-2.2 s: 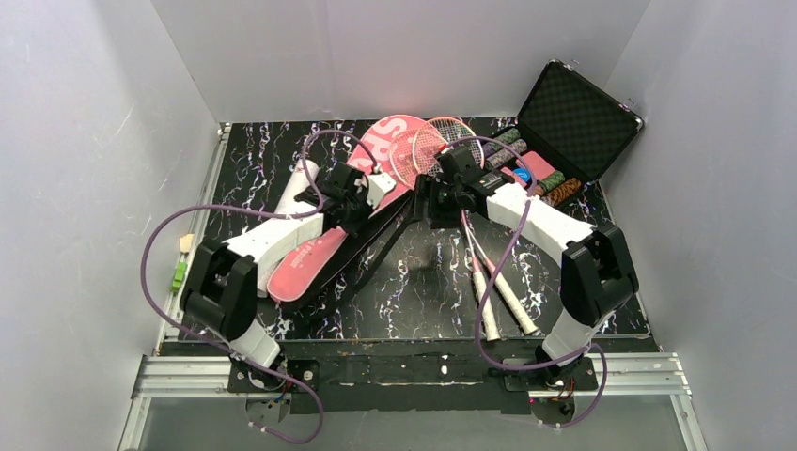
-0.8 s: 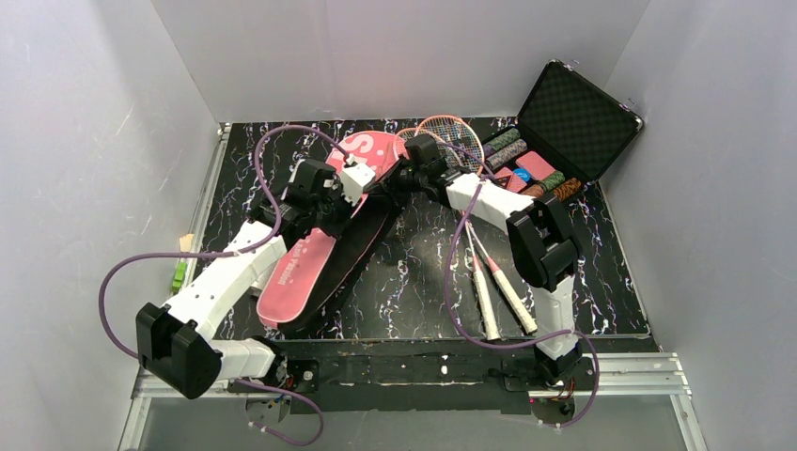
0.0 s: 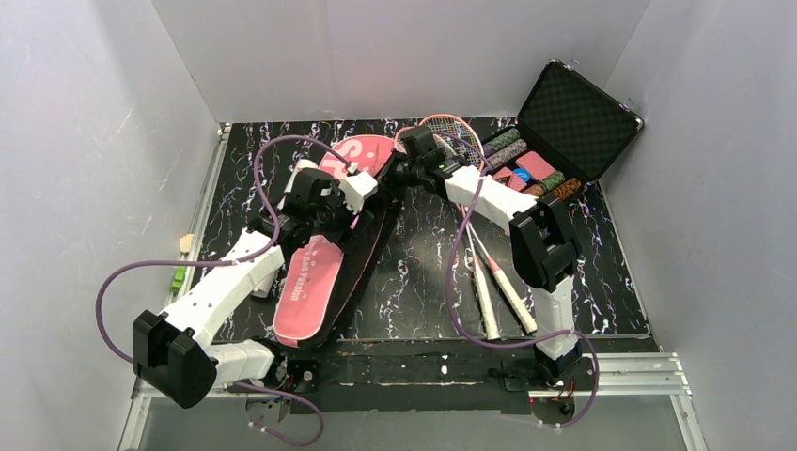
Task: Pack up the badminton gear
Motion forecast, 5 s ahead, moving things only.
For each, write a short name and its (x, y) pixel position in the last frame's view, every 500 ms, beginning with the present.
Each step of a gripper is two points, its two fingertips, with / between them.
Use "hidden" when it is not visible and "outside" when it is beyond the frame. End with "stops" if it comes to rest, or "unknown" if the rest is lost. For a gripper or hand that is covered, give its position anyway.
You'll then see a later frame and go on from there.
pink and black racket bag: (337, 234) (339, 239) (339, 240) (341, 240) (344, 237) (347, 231) (351, 226) (353, 229) (354, 230) (357, 227) (358, 222)
pink badminton racket: (464, 221) (464, 221) (464, 221) (463, 223) (462, 225) (462, 225) (462, 225) (461, 225) (460, 222) (461, 233) (459, 289)
robot's left gripper: (345, 218)/(363, 237) (345, 214)/(362, 232) (338, 217)/(340, 218) (330, 218)/(332, 219) (342, 218)/(343, 220) (347, 211)/(349, 212) (350, 210)/(351, 211) (349, 212)/(351, 213) (349, 215)/(351, 216) (350, 215)/(352, 216) (355, 207)/(357, 208)
robot's right gripper: (361, 192)/(361, 192) (357, 198)/(357, 198) (347, 194)/(347, 194) (377, 170)/(394, 185) (449, 204)/(461, 208) (459, 218)/(469, 220) (459, 231)/(468, 233) (455, 236)/(462, 237) (456, 239)/(456, 239) (463, 257)/(463, 257) (458, 318)/(458, 318)

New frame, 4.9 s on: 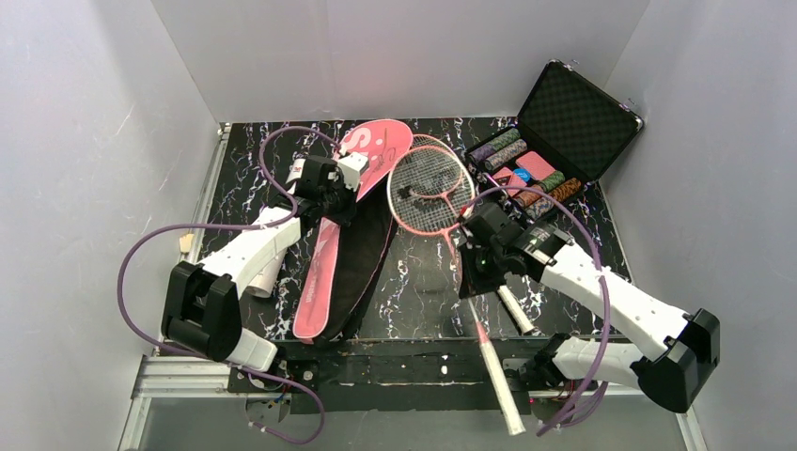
pink badminton racket: (462, 277) (441, 301) (412, 280) (396, 248) (386, 236) (376, 235) (377, 243) (374, 245) (368, 245) stops
robot's left gripper: (353, 211)/(355, 212) (357, 206)/(359, 207) (361, 211)/(362, 212) (361, 210)/(363, 211) (362, 213)/(363, 214) (361, 219)/(363, 220) (360, 218)/(362, 219) (357, 218)/(359, 219) (348, 212)/(350, 213) (342, 210)/(344, 211) (337, 214)/(339, 214)
robot's right gripper: (463, 294)/(463, 294) (449, 322)/(449, 322) (406, 288)/(406, 288) (392, 244)/(392, 244) (382, 230)/(382, 230) (366, 224)/(372, 226) (402, 211)/(423, 218) (455, 223)/(479, 227) (459, 240)/(481, 241) (459, 237)/(459, 237) (452, 225)/(452, 225)

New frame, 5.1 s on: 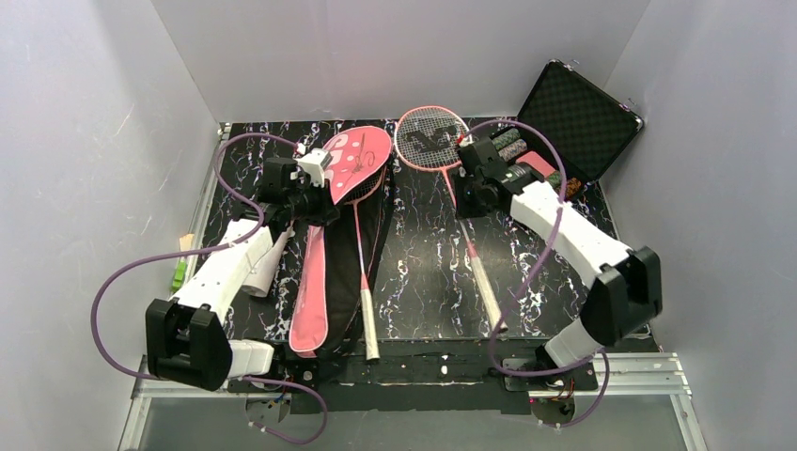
pink and black racket bag: (345, 229) (346, 226) (347, 225) (350, 227) (355, 230) (359, 234) (359, 235) (360, 235) (360, 235) (360, 236) (368, 240)
pink badminton racket: (361, 243) (365, 239) (369, 238) (371, 242) (374, 245) (377, 248) (377, 250) stops
pink badminton racket: (457, 212) (451, 265) (440, 303) (410, 282) (395, 257) (385, 247) (387, 252) stops
robot's left gripper: (337, 213)/(339, 213) (345, 207)/(346, 207) (348, 207)/(350, 207) (353, 211)/(355, 211) (359, 215)/(361, 215) (361, 217)/(362, 218) (361, 220)/(362, 220) (361, 220)/(362, 220) (361, 220)/(362, 220) (361, 220)/(363, 221) (363, 218)/(374, 224)
robot's right gripper: (460, 215)/(460, 215) (463, 284)/(463, 284) (437, 299)/(437, 299) (406, 273)/(406, 273) (396, 242)/(396, 242) (377, 248)/(385, 247) (388, 230)/(410, 234) (389, 228)/(403, 233) (386, 231)/(393, 234) (389, 241)/(389, 241) (390, 217)/(390, 217)

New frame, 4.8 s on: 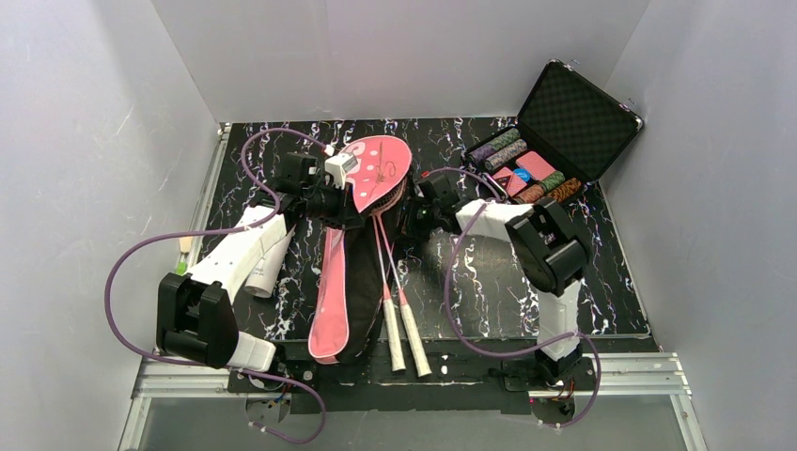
pink and black racket bag: (361, 238) (377, 243) (380, 244) (379, 245) (379, 245) (379, 250) (379, 254) stops
pink badminton racket: (381, 254) (373, 255) (375, 255) (373, 257) (372, 258) (372, 261) (372, 264) stops
pink badminton racket: (390, 255) (377, 255) (377, 255) (375, 257) (375, 258) (375, 261) (374, 264) stops
robot's left gripper: (362, 222)/(364, 223) (368, 220)/(379, 226) (385, 236)/(395, 245) (380, 231)/(390, 242) (362, 234)/(384, 257) (366, 236)/(390, 257) (373, 243)/(386, 257) (374, 251)/(376, 254) stops
robot's right gripper: (391, 239)/(391, 239) (390, 218)/(390, 218) (389, 217)/(389, 217) (386, 218)/(386, 218) (385, 218)/(385, 218) (381, 220)/(381, 220) (378, 221)/(378, 221) (398, 202)/(408, 209) (411, 172)/(423, 185) (422, 161)/(434, 174) (424, 155)/(431, 163)

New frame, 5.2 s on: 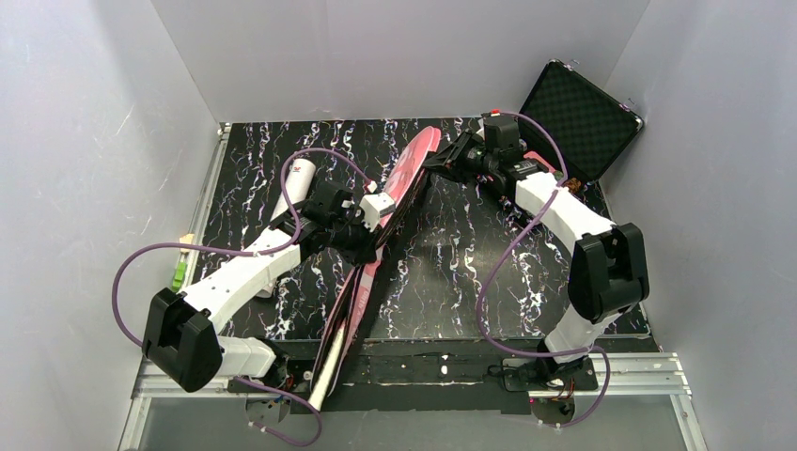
robot's right gripper: (426, 164)/(428, 167) (428, 167)/(429, 168) (425, 169)/(428, 174) (427, 175)/(427, 175) (425, 176)/(425, 176) (420, 190)/(420, 190) (424, 202)/(425, 205) (428, 195)/(432, 201) (429, 184)/(432, 189) (430, 181)/(431, 184) (431, 179)/(431, 180)

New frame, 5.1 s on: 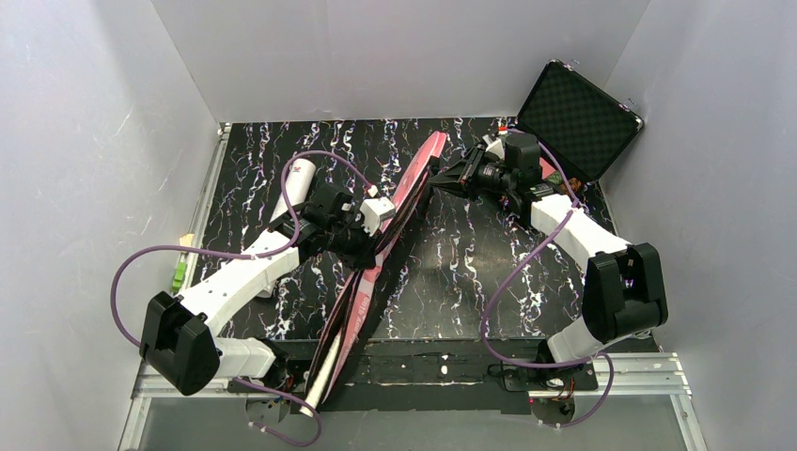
robot's left gripper: (373, 262)/(375, 264) (373, 262)/(375, 264) (373, 261)/(375, 264) (373, 261)/(375, 264) (373, 262)/(375, 264) (373, 262)/(375, 264) (374, 263)/(376, 265) (374, 263)/(376, 265) (374, 263)/(377, 265) (374, 260)/(376, 262) (371, 239)/(384, 253)
robot's right gripper: (431, 180)/(431, 181) (431, 179)/(431, 179) (417, 195)/(417, 195) (422, 189)/(428, 198) (427, 174)/(432, 182) (429, 174)/(432, 181) (429, 171)/(432, 176) (432, 173)/(432, 173) (422, 194)/(422, 194) (390, 234)/(390, 234) (384, 248)/(384, 248)

